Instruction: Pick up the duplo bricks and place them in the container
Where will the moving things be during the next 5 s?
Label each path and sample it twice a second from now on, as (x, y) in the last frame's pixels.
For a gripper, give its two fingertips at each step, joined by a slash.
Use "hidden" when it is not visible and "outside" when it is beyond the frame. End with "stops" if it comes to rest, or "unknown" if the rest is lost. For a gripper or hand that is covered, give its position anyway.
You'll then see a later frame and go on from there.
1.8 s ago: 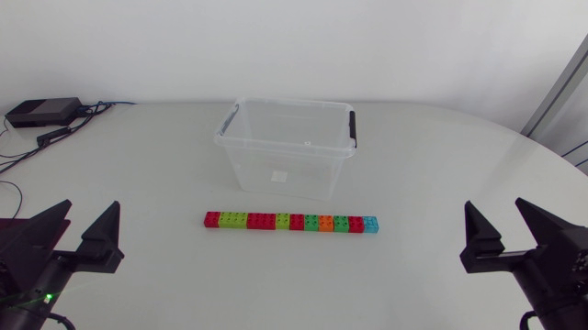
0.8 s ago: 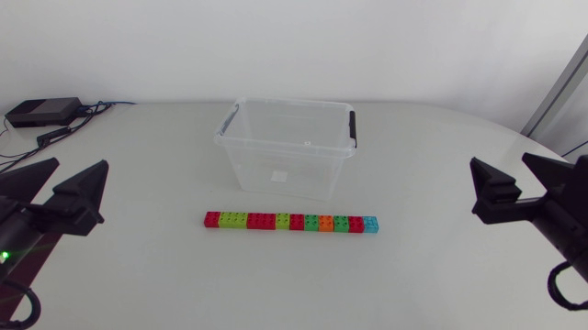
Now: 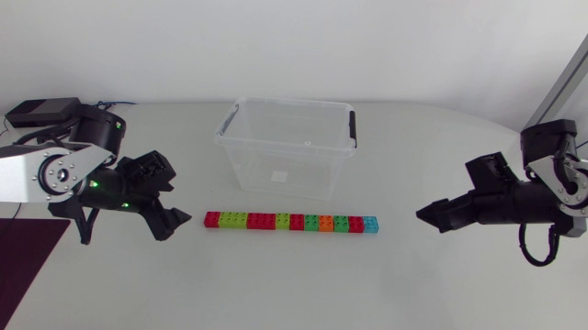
red duplo brick: (212, 219) (212, 219) (211, 223) (206, 189) (222, 166) (253, 168) (266, 170) stops
lime duplo brick: (226, 220) (226, 220) (226, 220) (225, 220) (225, 220) (225, 220) (223, 214) (218, 203) (218, 149) (250, 115) (257, 168)
light blue duplo brick: (370, 225) (370, 225) (370, 225) (370, 225) (362, 185) (349, 120) (338, 113) (328, 145) (322, 165) stops
robot's left gripper: (173, 192)/(191, 223) (207, 202)/(205, 233) (219, 221)/(215, 240) (207, 212)/(203, 224) (242, 114)/(245, 127) (219, 106)/(231, 136) (224, 204)/(218, 242) (229, 214)/(226, 232) (217, 141)/(215, 157) (255, 120)/(257, 133) (257, 107)/(264, 133)
robot's right gripper: (412, 217)/(442, 209) (403, 256)/(413, 224) (381, 246)/(386, 216) (366, 237)/(368, 219) (381, 234)/(382, 223) (363, 118)/(368, 105) (313, 125)/(327, 102) (356, 190)/(368, 154) (351, 251)/(353, 219) (355, 236)/(357, 214) (351, 236)/(352, 211)

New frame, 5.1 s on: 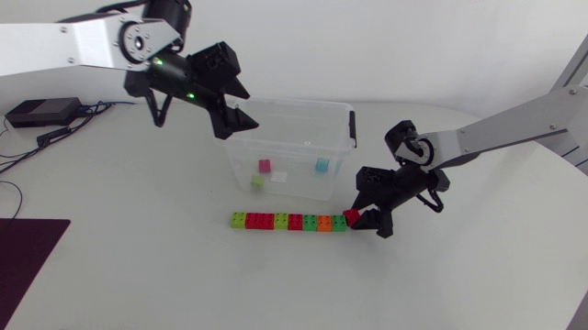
lime duplo brick: (239, 220) (238, 220) (237, 220) (223, 183) (236, 133) (258, 127) (287, 162) (293, 171) stops
red duplo brick: (253, 221) (252, 221) (251, 221) (251, 221) (251, 221) (245, 221) (243, 221) (243, 221) (243, 218) (242, 225) (232, 138)
green duplo brick: (339, 224) (338, 224) (337, 224) (337, 224) (337, 224) (333, 222) (332, 221) (338, 231) (357, 171) (330, 119) (300, 187)
red duplo brick: (352, 217) (337, 190) (323, 162) (314, 162) (312, 169) (312, 169) (312, 169) (312, 169) (312, 169) (312, 169) (311, 174)
robot's left gripper: (249, 100)/(257, 131) (213, 193)/(206, 231) (243, 210)/(236, 240) (225, 209)/(223, 221) (242, 106)/(245, 121) (264, 120)/(268, 133) (248, 96)/(258, 130) (208, 166)/(211, 203) (242, 214)/(238, 248) (245, 222)/(243, 236) (236, 137)/(237, 153)
robot's right gripper: (352, 233)/(352, 215) (375, 200)/(375, 188) (335, 122)/(340, 111) (327, 131)/(344, 98) (357, 231)/(362, 195) (334, 250)/(337, 218) (332, 237)/(336, 206) (333, 240)/(333, 228) (353, 189)/(356, 174) (324, 132)/(331, 119) (328, 126)/(349, 90)

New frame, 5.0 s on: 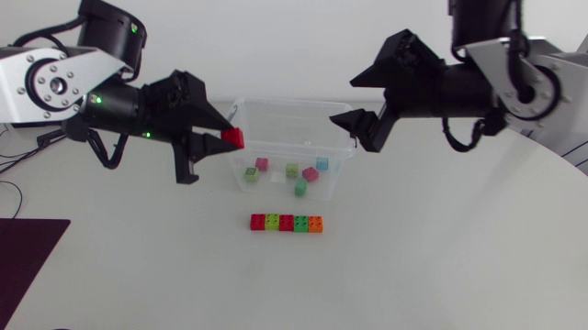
red duplo brick: (232, 138) (256, 147) (280, 156) (304, 165) stops
red duplo brick: (258, 222) (258, 222) (258, 222) (258, 222) (258, 219) (260, 221) (243, 245) (243, 134) (258, 115) (274, 148) (280, 161)
orange duplo brick: (315, 224) (315, 224) (315, 224) (315, 224) (334, 224) (334, 159) (320, 115) (321, 189) stops
robot's left gripper: (236, 137)/(237, 153) (257, 103)/(263, 115) (226, 89)/(244, 128) (238, 197)/(240, 236) (252, 216)/(252, 249) (263, 214)/(263, 239) (248, 246)/(246, 259) (249, 132)/(253, 147) (260, 113)/(267, 123) (242, 79)/(263, 110) (230, 194)/(233, 235)
robot's right gripper: (328, 126)/(349, 90) (327, 228)/(339, 186) (317, 254)/(323, 218) (313, 238)/(316, 218) (333, 241)/(335, 227) (329, 176)/(334, 161) (314, 126)/(323, 114) (329, 127)/(359, 94) (317, 231)/(335, 191) (305, 255)/(316, 220) (300, 241)/(307, 221)

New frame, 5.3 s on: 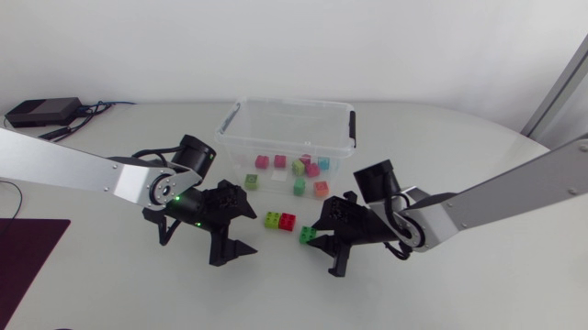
lime duplo brick: (272, 220) (272, 221) (268, 222) (251, 203) (258, 110) (277, 165) (284, 181) stops
red duplo brick: (287, 222) (287, 222) (288, 222) (288, 222) (288, 222) (288, 222) (288, 222) (288, 222) (289, 228) (305, 172) (319, 110)
green duplo brick: (308, 236) (326, 187) (334, 135) (312, 128) (305, 180) stops
robot's left gripper: (256, 221)/(255, 258) (268, 206)/(269, 240) (277, 228)/(275, 244) (251, 204)/(250, 219) (261, 106)/(267, 120) (253, 94)/(272, 119) (191, 103)/(219, 135) (186, 137)/(213, 172) (173, 136)/(200, 173) (123, 140)/(162, 172) (82, 170)/(133, 193)
robot's right gripper: (308, 245)/(312, 233) (336, 225)/(341, 209) (331, 138)/(341, 125) (304, 131)/(321, 114) (321, 162)/(346, 130) (304, 250)/(316, 216) (287, 236)/(296, 206) (290, 237)/(296, 210) (289, 237)/(291, 226) (307, 194)/(311, 180) (314, 120)/(323, 108)

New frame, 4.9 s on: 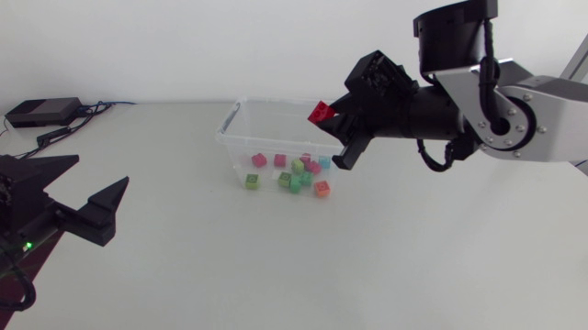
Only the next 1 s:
red duplo brick: (322, 115) (319, 148) (321, 178)
robot's left gripper: (84, 161)/(135, 185) (49, 186)/(110, 205) (37, 191)/(99, 204)
robot's right gripper: (317, 129)/(325, 116) (313, 114)/(341, 89) (435, 86)/(501, 52)

